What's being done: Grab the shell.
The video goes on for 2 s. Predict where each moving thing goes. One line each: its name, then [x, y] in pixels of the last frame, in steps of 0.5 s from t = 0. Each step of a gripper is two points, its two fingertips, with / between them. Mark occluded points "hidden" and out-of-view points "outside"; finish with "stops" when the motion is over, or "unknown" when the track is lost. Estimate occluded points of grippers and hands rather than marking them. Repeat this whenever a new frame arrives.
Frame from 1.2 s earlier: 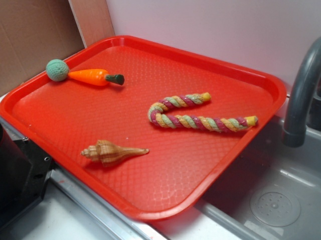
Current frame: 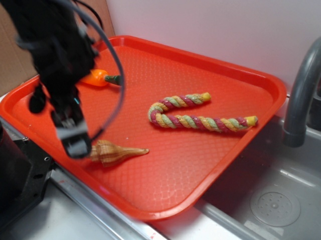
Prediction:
brown spiral seashell: [111, 152] [110, 150] [108, 147] [78, 103] [45, 47]
robot's right gripper: [77, 117]/[84, 149] [103, 148]/[108, 180] [99, 151]/[104, 175] [79, 125]/[87, 144] [30, 56]/[44, 66]

